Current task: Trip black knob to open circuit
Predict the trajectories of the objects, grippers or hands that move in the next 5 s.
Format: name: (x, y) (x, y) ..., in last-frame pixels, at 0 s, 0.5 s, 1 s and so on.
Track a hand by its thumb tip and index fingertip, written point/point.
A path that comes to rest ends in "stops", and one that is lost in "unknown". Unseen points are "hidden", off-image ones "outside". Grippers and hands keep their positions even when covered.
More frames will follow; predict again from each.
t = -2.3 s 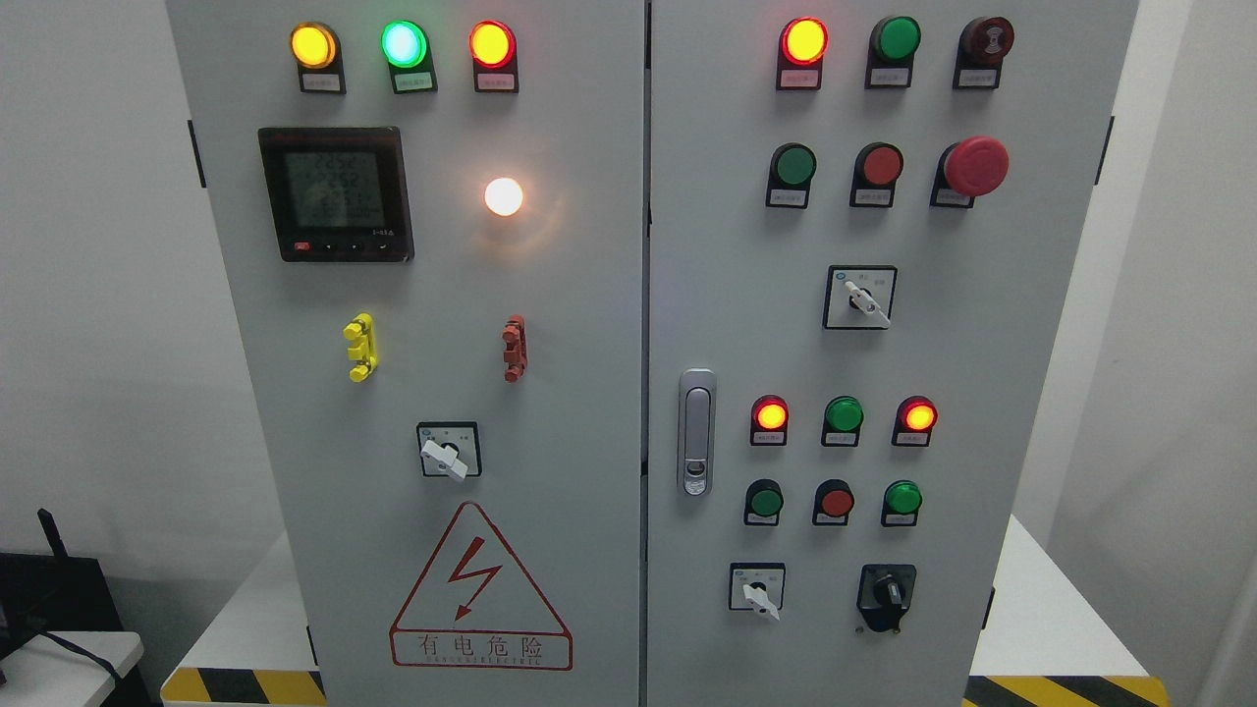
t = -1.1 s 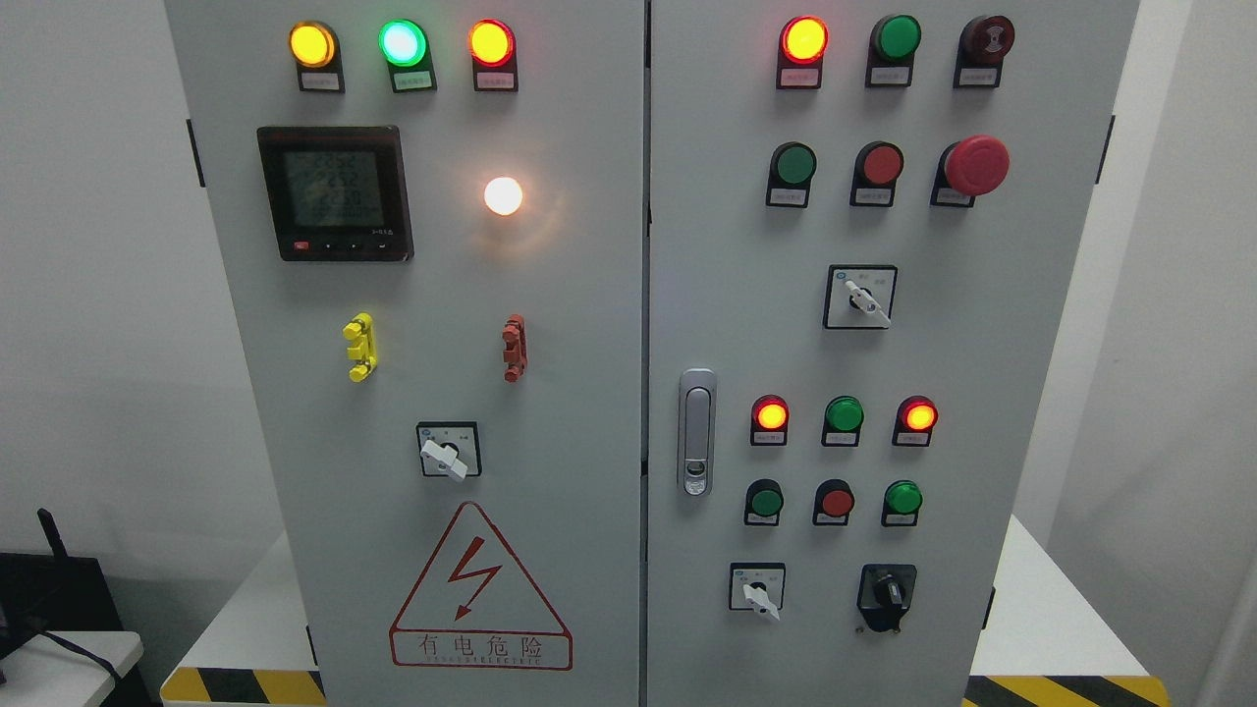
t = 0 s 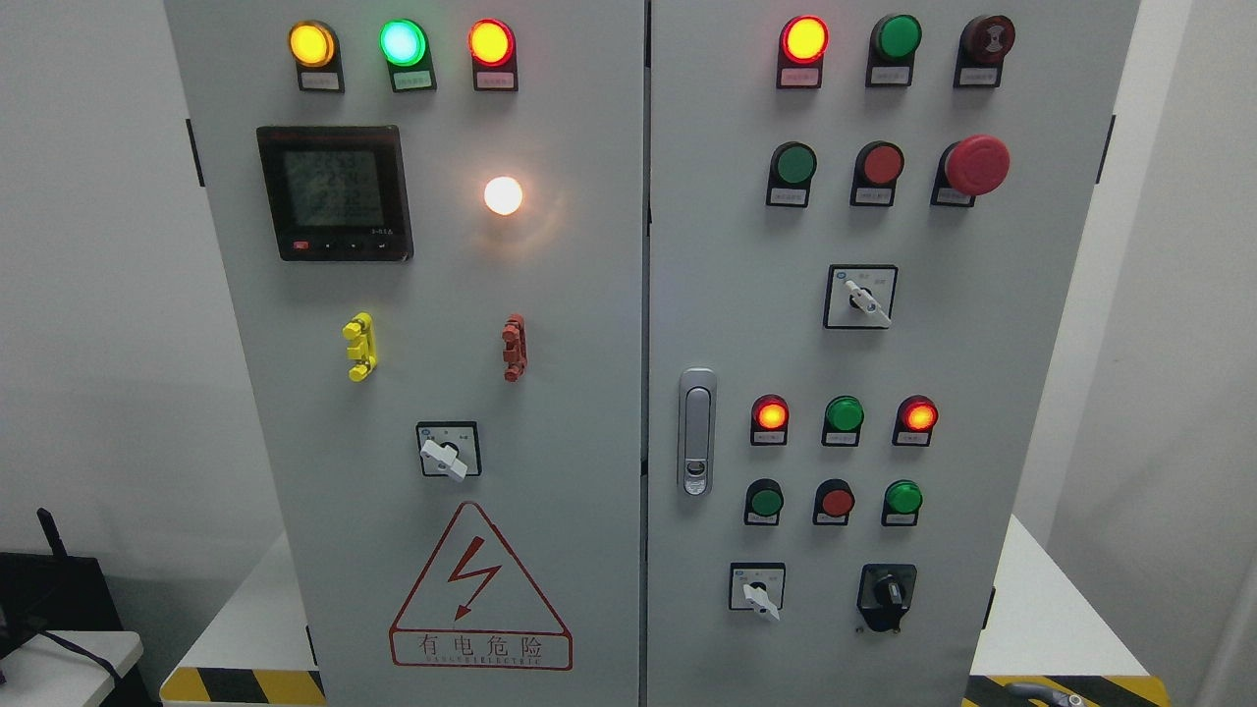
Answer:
right robot hand: (968, 705)/(1008, 687) (936, 673)/(971, 651) (905, 645)/(938, 623) (885, 632)/(917, 612) (878, 630)/(910, 611) (875, 629)/(907, 610) (872, 626)/(903, 606) (874, 623)/(902, 605) (874, 619)/(900, 602) stops

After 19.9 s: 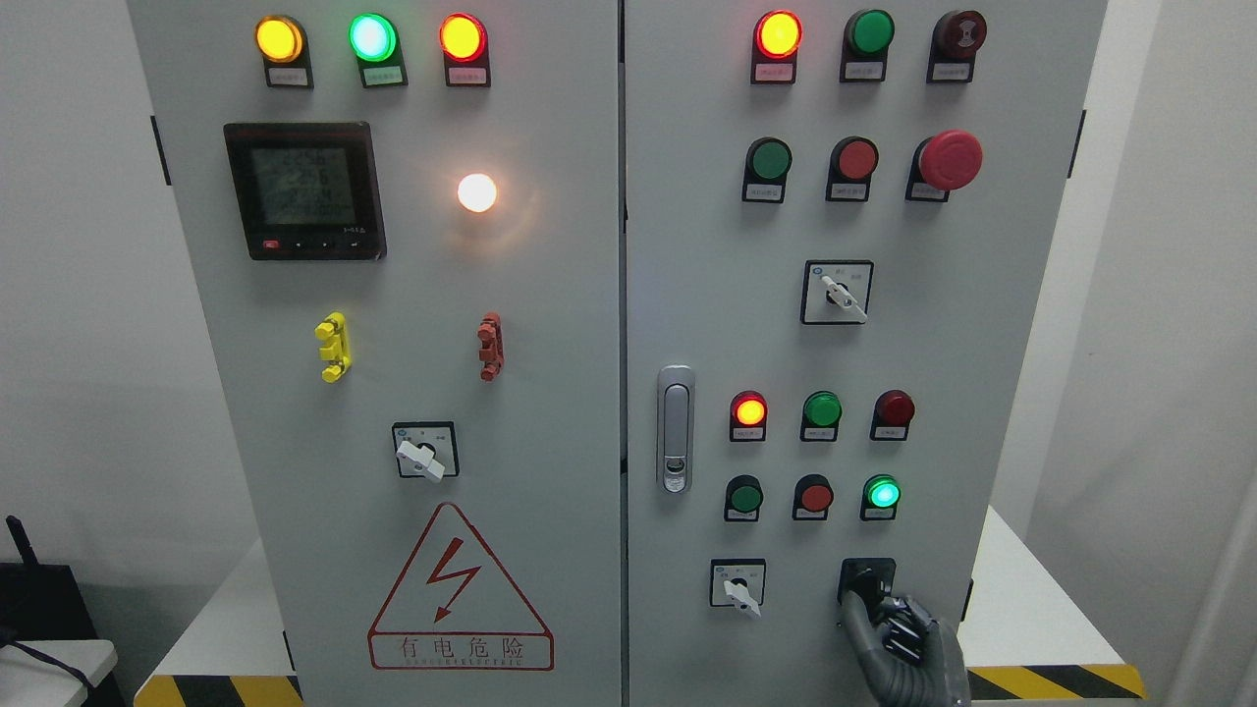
right robot hand: (850, 593)/(880, 599) (853, 593)/(884, 599) (856, 593)/(888, 599) (862, 593)/(894, 599) (872, 592)/(898, 599) stops

